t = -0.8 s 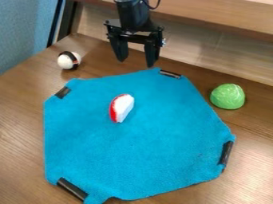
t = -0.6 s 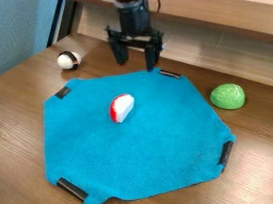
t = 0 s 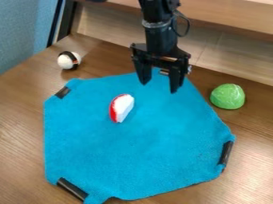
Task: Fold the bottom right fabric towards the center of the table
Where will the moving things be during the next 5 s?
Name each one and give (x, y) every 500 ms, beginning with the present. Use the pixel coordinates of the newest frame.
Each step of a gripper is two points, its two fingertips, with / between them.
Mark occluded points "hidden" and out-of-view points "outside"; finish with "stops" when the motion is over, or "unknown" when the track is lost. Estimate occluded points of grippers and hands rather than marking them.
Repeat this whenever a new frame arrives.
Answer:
blue cloth with black tape: (135, 134) (135, 134) (135, 134) (135, 134) (135, 134) (135, 134) (134, 134) (126, 132) (119, 128) (111, 124) (106, 120)
black robot gripper: (144, 84)/(173, 93) (170, 106)/(202, 119) (192, 125)/(228, 140) (203, 140)/(240, 156) (211, 151)/(247, 168) (214, 154)/(239, 164) (218, 155)/(224, 156) (194, 147)/(201, 148) (164, 122)/(171, 122) (135, 97)/(141, 96) (109, 79)/(114, 78)

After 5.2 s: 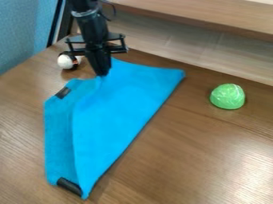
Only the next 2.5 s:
black robot gripper: (100, 76)/(105, 75) (88, 84)/(93, 84) (88, 101)/(93, 100) (93, 86)/(106, 86) (98, 72)/(118, 72) (103, 57)/(131, 57)

